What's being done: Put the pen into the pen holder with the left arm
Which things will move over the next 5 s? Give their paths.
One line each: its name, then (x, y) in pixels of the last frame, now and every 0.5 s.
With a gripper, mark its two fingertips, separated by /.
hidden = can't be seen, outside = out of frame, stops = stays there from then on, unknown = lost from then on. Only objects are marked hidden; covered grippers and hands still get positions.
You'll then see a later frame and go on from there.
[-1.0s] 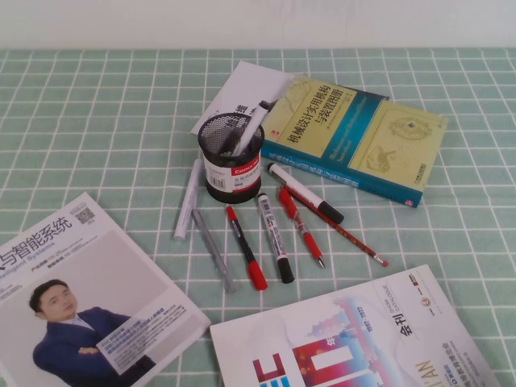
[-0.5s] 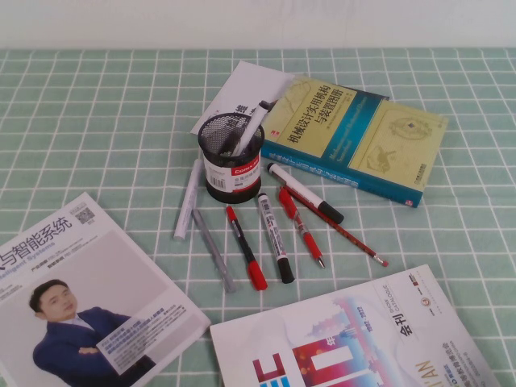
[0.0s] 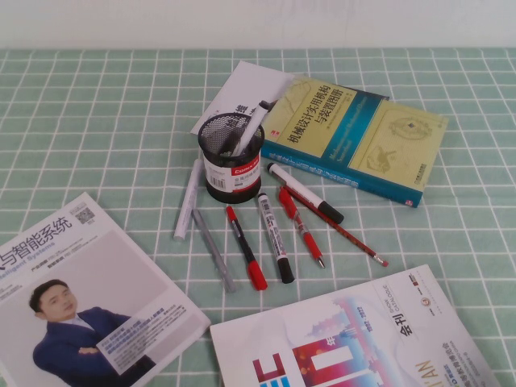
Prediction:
robot's left gripper: outside outside outside (36, 230)/(36, 230) (128, 191)/(128, 191) (177, 183)/(177, 183) (183, 187)/(194, 190) (180, 181)/(206, 187) (174, 189)/(199, 196) (175, 192)/(198, 199) (178, 198)/(193, 203)

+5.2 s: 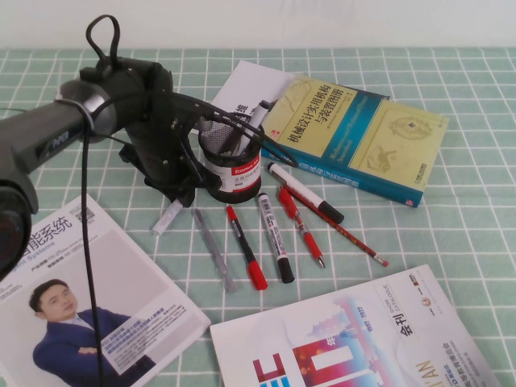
white pen: (181, 201) (162, 163) (153, 122) (186, 78) (223, 84) (233, 98) (238, 123) (240, 136) stops
white marker with black cap: (244, 142) (244, 142) (244, 142) (244, 142) (244, 142) (244, 142) (235, 139) (228, 136) stops
robot's left gripper: (181, 200)/(188, 203) (159, 169)/(166, 173) (135, 124)/(144, 127) (181, 72)/(190, 75) (225, 97)/(233, 100) (232, 104)/(240, 107) (226, 108)/(247, 115) (203, 56)/(205, 56) (89, 104)/(89, 104) (77, 224)/(77, 224) (26, 249)/(26, 249)

